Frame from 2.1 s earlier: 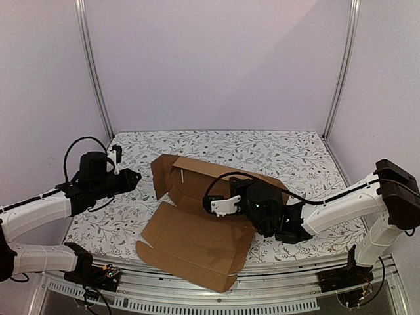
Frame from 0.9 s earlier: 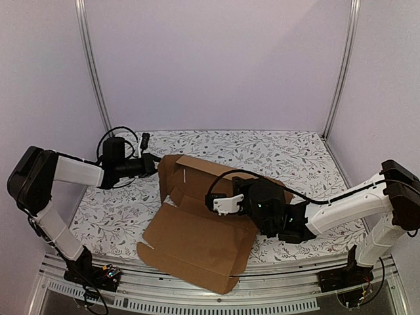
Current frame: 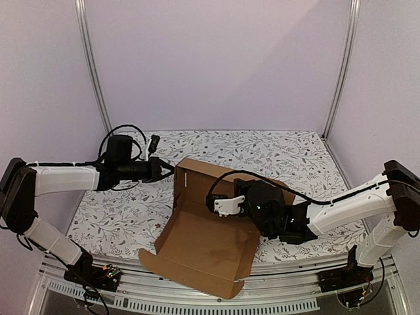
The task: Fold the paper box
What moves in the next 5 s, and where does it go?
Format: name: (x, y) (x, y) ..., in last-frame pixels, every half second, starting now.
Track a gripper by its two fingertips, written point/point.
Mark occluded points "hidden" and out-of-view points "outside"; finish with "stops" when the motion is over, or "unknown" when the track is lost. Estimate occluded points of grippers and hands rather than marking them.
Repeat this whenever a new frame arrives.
brown cardboard box: (217, 223) (224, 226) (230, 229) (230, 229) (228, 228) (226, 227) (223, 225) (222, 222) (224, 219) stops
robot's left gripper: (175, 171)/(176, 170) (184, 174)/(185, 174) (183, 195)/(186, 195) (183, 202)/(188, 202) (185, 200)/(191, 201) (184, 195)/(191, 196) (186, 191)/(194, 192) (193, 188)/(200, 189) (203, 189)/(206, 189) (210, 185)/(213, 185) (204, 182)/(209, 183)
robot's right gripper: (236, 181)/(236, 181) (244, 182)/(244, 182) (250, 183)/(250, 183) (249, 184)/(249, 184) (250, 187)/(250, 187) (250, 190)/(250, 190) (249, 191)/(249, 191) (249, 192)/(249, 192) (248, 195)/(248, 195) stops

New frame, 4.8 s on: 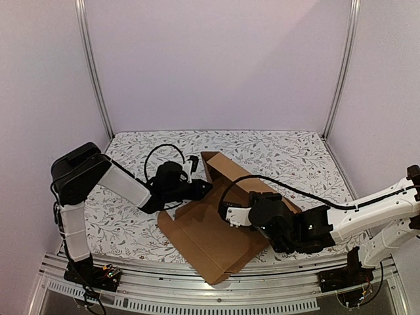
brown cardboard box: (226, 217) (226, 218) (227, 218) (228, 219) (229, 220) (230, 222) (230, 222) (233, 227) (235, 233) stops
robot's left gripper: (208, 185)/(212, 186) (197, 181)/(202, 182) (182, 173)/(188, 174) (193, 151)/(199, 151) (205, 163)/(210, 163) (203, 167)/(208, 167) (205, 178)/(209, 179) (201, 191)/(205, 192) (183, 188)/(189, 190) (171, 206)/(177, 206) (177, 223)/(184, 223)
robot's right gripper: (250, 194)/(250, 194) (250, 197)/(250, 197) (253, 197)/(253, 196) (254, 196)/(254, 196) (256, 196)/(256, 196) (258, 196)/(258, 196) (259, 197)/(259, 197) (260, 200)/(260, 200) (262, 199)/(262, 199) (267, 188)/(267, 188) (273, 190)/(273, 190)

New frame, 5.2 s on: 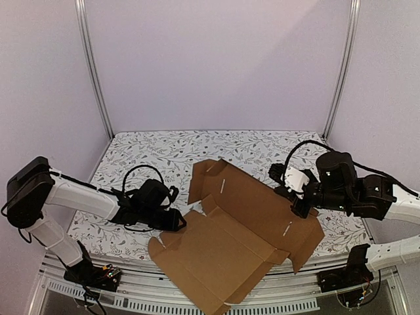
brown cardboard box: (233, 232) (236, 230) (232, 231) (230, 237) (228, 238) (228, 240) (229, 243) (229, 248) (226, 248) (224, 248) (221, 248)
robot's left gripper: (178, 223)/(185, 224) (183, 220)/(189, 220) (172, 215)/(178, 214) (148, 186)/(153, 186) (163, 178)/(165, 178) (172, 181)/(173, 181) (174, 196)/(175, 196) (175, 201)/(176, 200) (178, 204)/(179, 203) (177, 206)/(179, 206) (179, 214)/(182, 214)
robot's right gripper: (275, 191)/(275, 191) (283, 191)/(283, 191) (279, 191)/(279, 191) (271, 193)/(271, 193) (270, 190)/(270, 190) (267, 187)/(267, 187) (261, 192)/(261, 192) (258, 201)/(258, 201) (257, 206)/(257, 206) (255, 213)/(255, 213) (254, 216)/(254, 216)

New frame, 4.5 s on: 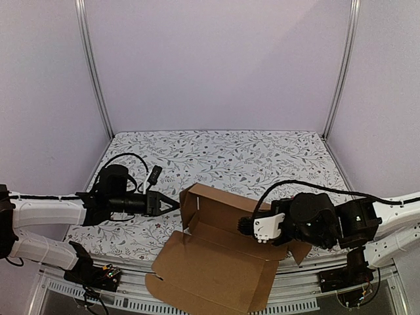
brown cardboard box: (224, 248) (222, 248) (219, 249) (216, 247) (213, 245) (212, 244) (214, 243) (218, 243) stops
robot's left gripper: (177, 206)/(179, 205) (179, 214)/(182, 214) (180, 211)/(185, 214) (184, 206)/(191, 212) (185, 203)/(194, 210) (188, 201)/(193, 204) (193, 200)/(193, 200) (196, 199)/(197, 199) stops
robot's right gripper: (255, 213)/(255, 213) (254, 216)/(254, 216) (250, 217)/(250, 217) (247, 216)/(247, 216) (244, 217)/(244, 217) (242, 217)/(242, 217) (240, 219)/(241, 217) (228, 210)/(238, 181) (215, 164)/(215, 164) (200, 173)/(200, 173) (200, 179)/(200, 179)

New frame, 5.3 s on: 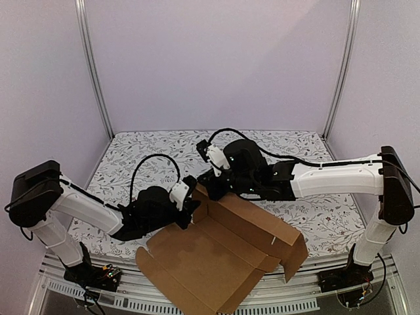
robot's left gripper: (197, 200)/(199, 202) (197, 197)/(205, 203) (192, 213)/(200, 219) (201, 206)/(207, 212) (210, 199)/(216, 204) (215, 200)/(216, 201) (210, 193)/(216, 198) (214, 191)/(215, 192) (211, 177)/(217, 183) (213, 179)/(217, 182) (212, 187)/(219, 194)
robot's right gripper: (199, 180)/(199, 180) (198, 181)/(198, 181) (200, 182)/(200, 182) (205, 180)/(205, 180) (209, 181)/(209, 181) (211, 181)/(211, 181) stops

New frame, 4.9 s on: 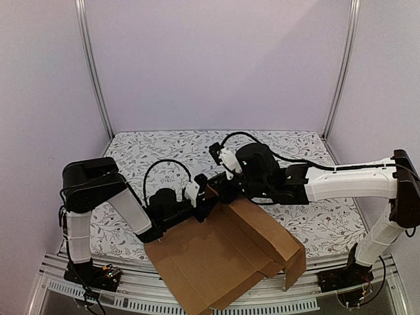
brown cardboard box: (222, 247) (222, 247) (222, 247) (220, 246) (222, 229) (224, 212) (216, 205) (206, 222) (201, 226) (198, 228) (196, 231)
robot's left gripper: (211, 188)/(219, 196) (213, 187)/(218, 191) (210, 192)/(215, 196) (211, 195)/(212, 195) (198, 189)/(198, 189) (192, 164)/(193, 165) (182, 157)/(183, 157) (163, 181)/(164, 181) (159, 186)/(159, 186) (158, 190)/(158, 190) (159, 193)/(160, 193)
robot's right gripper: (209, 184)/(209, 184) (209, 184)/(209, 184) (209, 184)/(209, 184) (209, 184)/(209, 184) (219, 176)/(224, 172) (252, 155)/(270, 142) (271, 147)/(298, 128) (278, 140)/(290, 132) (267, 148)/(267, 148) (256, 161)/(256, 161) (237, 171)/(237, 171)

